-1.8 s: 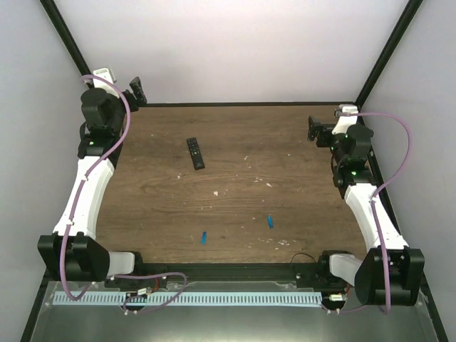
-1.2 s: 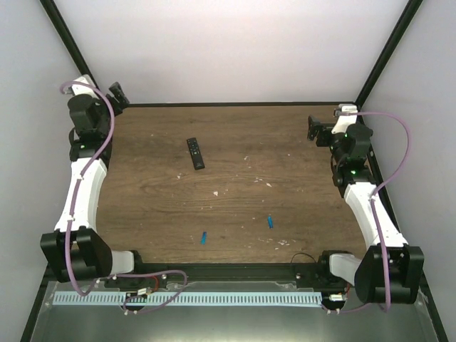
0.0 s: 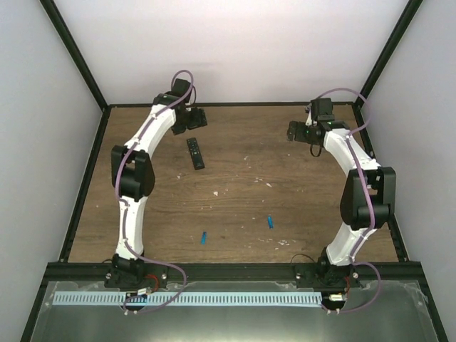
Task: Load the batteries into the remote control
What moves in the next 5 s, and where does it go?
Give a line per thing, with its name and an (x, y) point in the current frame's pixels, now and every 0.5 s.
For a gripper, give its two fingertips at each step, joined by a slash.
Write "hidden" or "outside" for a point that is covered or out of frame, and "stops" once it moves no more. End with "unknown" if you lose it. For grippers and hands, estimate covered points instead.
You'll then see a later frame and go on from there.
black remote control: (195, 153) (195, 153) (195, 153) (195, 153) (199, 153) (209, 151) (220, 150) (227, 149) (230, 148) stops
robot's left gripper: (183, 130)/(203, 123) (182, 138)/(202, 131) (186, 150)/(203, 144) (187, 154)/(202, 149) (191, 154)/(199, 151) (200, 154)/(207, 151) (215, 150)/(222, 147) (224, 151)/(231, 147) (226, 147)/(232, 143) stops
robot's right gripper: (289, 132)/(315, 136) (284, 132)/(309, 136) (281, 133)/(306, 136) (281, 133)/(305, 137) (280, 133)/(305, 137) (261, 141)/(283, 142) (232, 147)/(247, 149) (228, 150)/(241, 152) (228, 154)/(238, 156) (229, 156)/(236, 157) (229, 156)/(234, 157)

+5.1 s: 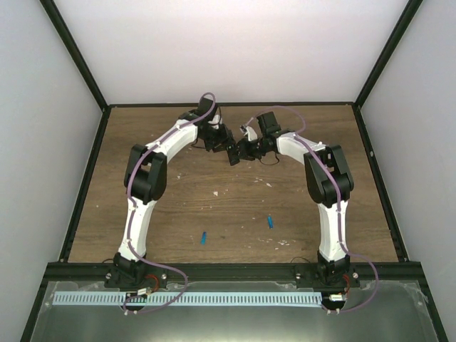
black remote control: (232, 148) (232, 148) (234, 147) (238, 139) (234, 141) (227, 143) (221, 142) (219, 141) stops
robot's left gripper: (227, 148)/(234, 144) (227, 147)/(234, 143) (213, 147)/(232, 136) (196, 136)/(212, 120) (200, 137)/(212, 118) (204, 141)/(215, 123) (208, 136)/(214, 124) (210, 133)/(213, 127) (211, 132)/(213, 129) (216, 130)/(217, 128) (207, 125)/(209, 124)
robot's right gripper: (229, 155)/(233, 156) (231, 155)/(233, 156) (234, 155)/(236, 155) (245, 146)/(247, 145) (245, 150)/(246, 148) (236, 148)/(238, 146) (230, 147)/(232, 145) (229, 147)/(231, 144) (230, 145)/(231, 143) (225, 150)/(234, 138) (228, 147)/(248, 128)

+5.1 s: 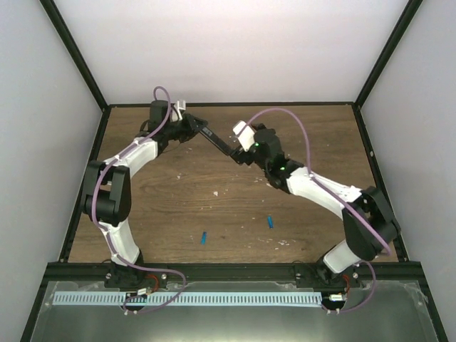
black remote control: (214, 140) (216, 146) (217, 147) (217, 147) (217, 147) (217, 146) (216, 146) (211, 142) (194, 132) stops
black battery cover: (227, 150) (227, 158) (227, 158) (227, 158) (227, 158) (227, 158) (227, 158) (230, 160) (250, 163) (266, 157) (272, 168)
robot's left gripper: (206, 125)/(207, 124) (211, 131)/(212, 130) (212, 130)/(212, 129) (212, 130)/(212, 129) (212, 130)/(212, 129) (211, 129)/(212, 128) (211, 129)/(212, 128) (202, 125)/(203, 124) (187, 118)/(188, 117) stops
robot's right gripper: (231, 145)/(252, 125) (227, 168)/(240, 146) (225, 169)/(236, 149) (226, 166)/(235, 150) (227, 165)/(234, 152) (228, 164)/(233, 154) (229, 164)/(233, 155) (232, 171)/(236, 163) (253, 173)/(259, 166) (270, 166)/(277, 161) (270, 174)/(282, 169)

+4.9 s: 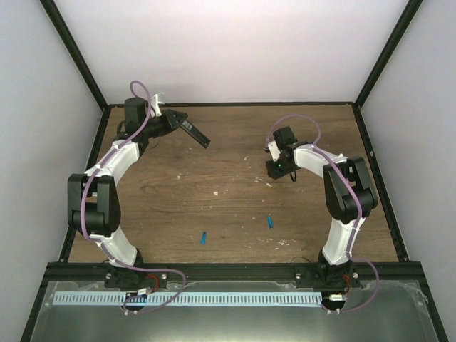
black remote control: (192, 132) (194, 137) (192, 146) (188, 150) (188, 154) stops
blue battery: (204, 237) (204, 237) (204, 237) (204, 237) (204, 237) (204, 237) (204, 237) (204, 237) (204, 237) (206, 235) (211, 230)
robot's left gripper: (186, 117)/(187, 116) (188, 125)/(189, 124) (188, 129)/(190, 128) (179, 134)/(180, 133) (180, 138)/(181, 137) stops
robot's right gripper: (271, 174)/(281, 169) (267, 174)/(280, 168) (253, 203)/(265, 199) (221, 205)/(231, 202) (206, 216)/(217, 215) (197, 238)/(208, 236) (198, 241)/(210, 239) (199, 238)/(208, 236) (203, 238)/(208, 237) (207, 234)/(209, 234) (210, 230)/(211, 230)

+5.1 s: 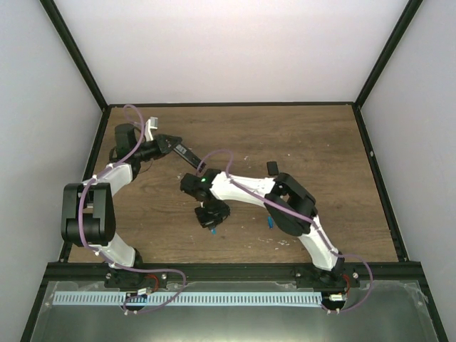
black remote control: (187, 155) (188, 148) (194, 149) (200, 149) (204, 146) (204, 145) (204, 146) (204, 146) (201, 145) (194, 141) (192, 140)
blue battery: (212, 228) hidden (224, 152) (216, 152) (215, 153) (215, 154) (213, 155) (213, 157) (220, 156) (236, 156) (248, 174)
robot's left gripper: (181, 140)/(182, 140) (181, 133)/(182, 132) (188, 132)/(188, 131) (197, 133)/(197, 132) (201, 127)/(201, 126) (201, 127)/(201, 126) (201, 128)/(201, 127) (202, 129)/(202, 128) (201, 129)/(202, 128) (185, 125)/(186, 124) (185, 124)/(185, 123)
robot's right gripper: (212, 226)/(213, 225) (230, 164)/(231, 164) (220, 148)/(221, 147) (215, 145)/(215, 145) (215, 149)/(215, 149) (216, 151)/(216, 150) (213, 153)/(214, 152) (212, 160)/(213, 157) (213, 160)/(214, 158) (237, 151)/(238, 150) (247, 174)/(248, 173)

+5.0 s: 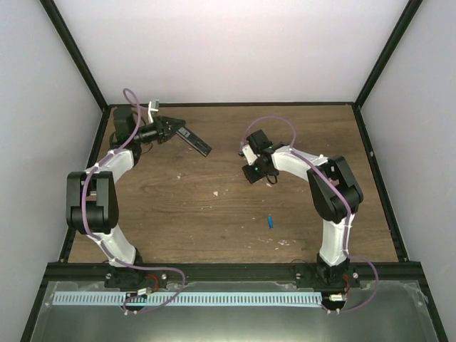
black remote control: (192, 140) (192, 140) (192, 140) (194, 142) (197, 147) (201, 151) (208, 150) stops
blue battery: (249, 175) (251, 176) (252, 177) (247, 168) (238, 152) (230, 140) (223, 152) (217, 154) stops
robot's left gripper: (185, 124)/(185, 123) (185, 124)/(185, 123) (185, 124)/(185, 123) (184, 124)/(185, 123) (184, 125)/(185, 124) (196, 136)/(196, 135) (202, 134)/(202, 133) stops
robot's right gripper: (248, 176)/(250, 176) (249, 179)/(254, 176) (247, 176)/(251, 173) (248, 179)/(250, 177) (247, 176)/(248, 176) (227, 129)/(228, 128) (222, 152)/(223, 152) (216, 153)/(216, 153) stops

